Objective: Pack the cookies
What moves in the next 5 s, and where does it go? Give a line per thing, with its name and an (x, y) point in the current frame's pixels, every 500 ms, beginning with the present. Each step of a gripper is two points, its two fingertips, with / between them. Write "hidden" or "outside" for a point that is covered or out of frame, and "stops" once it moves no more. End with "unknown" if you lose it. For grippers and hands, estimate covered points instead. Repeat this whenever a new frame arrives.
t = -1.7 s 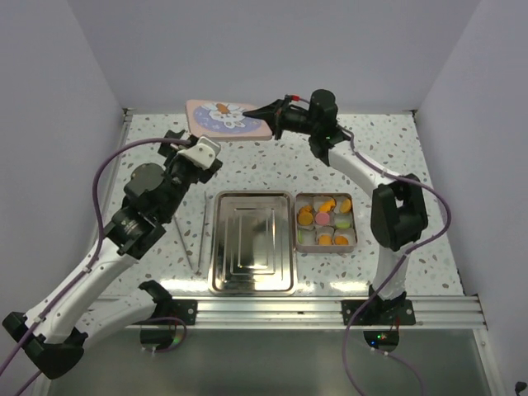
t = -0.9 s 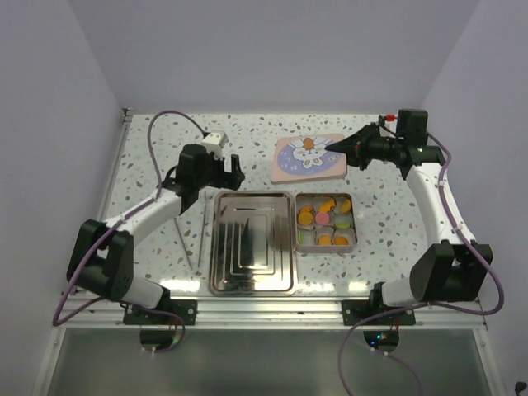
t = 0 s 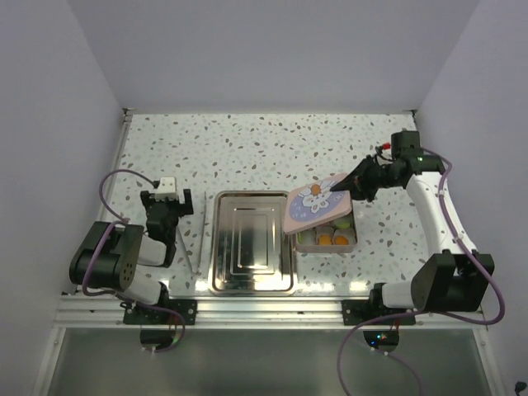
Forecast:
pink tin lid with rabbit picture: (318, 203) (325, 208) (335, 211) (336, 206) (329, 200) (326, 204) (332, 210) (334, 208) (326, 203) (317, 206) (323, 212)
robot's right gripper: (332, 191)/(334, 194) (337, 191)/(339, 193) (348, 197)/(351, 199) (350, 195)/(353, 198) (344, 183)/(346, 185) (339, 189)/(341, 191) (347, 199)/(349, 201) (349, 195)/(351, 197) (336, 187)/(338, 189) (324, 194)/(326, 195) (333, 200)/(335, 201)

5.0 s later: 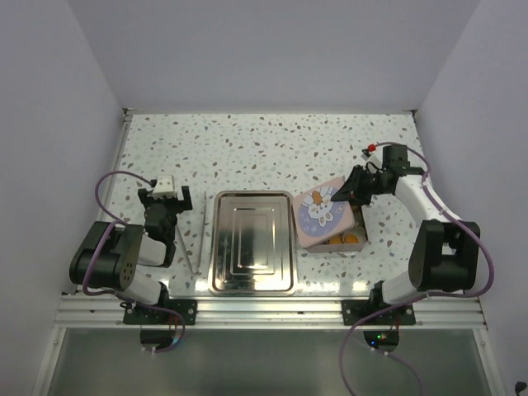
pink tin lid with rabbit picture: (323, 212) (332, 210) (347, 197) (349, 205) (337, 205) (318, 203) (322, 199) (317, 203) (314, 209) (315, 214) (319, 216)
square tin of colorful cookies: (334, 223) (349, 224) (349, 224) (349, 224) (337, 220) (319, 216) (314, 215) (314, 215) (313, 216) stops
rectangular steel tray: (252, 242) (252, 242) (252, 242) (252, 242) (252, 242) (244, 242) (241, 243) stops
robot's right gripper: (333, 200)/(335, 201) (341, 198)/(343, 200) (356, 178)/(358, 180) (361, 197)/(363, 199) (352, 198)/(354, 199) (324, 193)/(326, 195) (340, 189)/(341, 191) (329, 197)/(330, 199) (326, 205)/(327, 207) (327, 207)/(331, 212) (330, 207)/(338, 214)

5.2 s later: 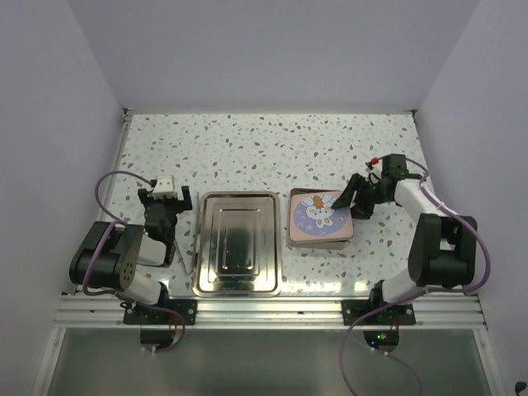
robot's right gripper: (333, 207)/(343, 216) (337, 210)/(349, 218) (338, 226)/(349, 234) (337, 227)/(347, 235) (337, 225)/(346, 234) (337, 217)/(346, 226) (337, 215)/(347, 224) (337, 213)/(349, 223) (343, 208)/(357, 218) (329, 209)/(332, 212) (326, 226)/(327, 227)

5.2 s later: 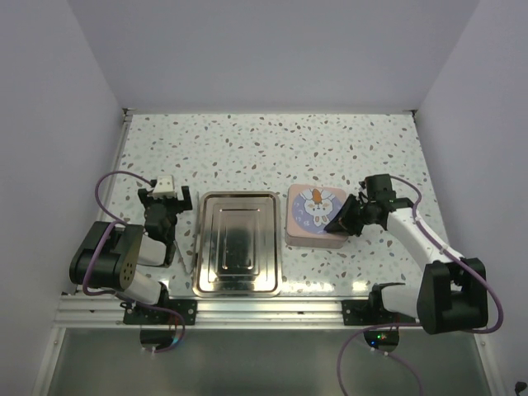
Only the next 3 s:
robot's right gripper: (326, 229)/(328, 230) (326, 229)/(328, 230) (326, 230)/(328, 232) (327, 214)/(329, 216) (315, 220)/(316, 221) (310, 226)/(311, 227) (305, 223)/(309, 226)

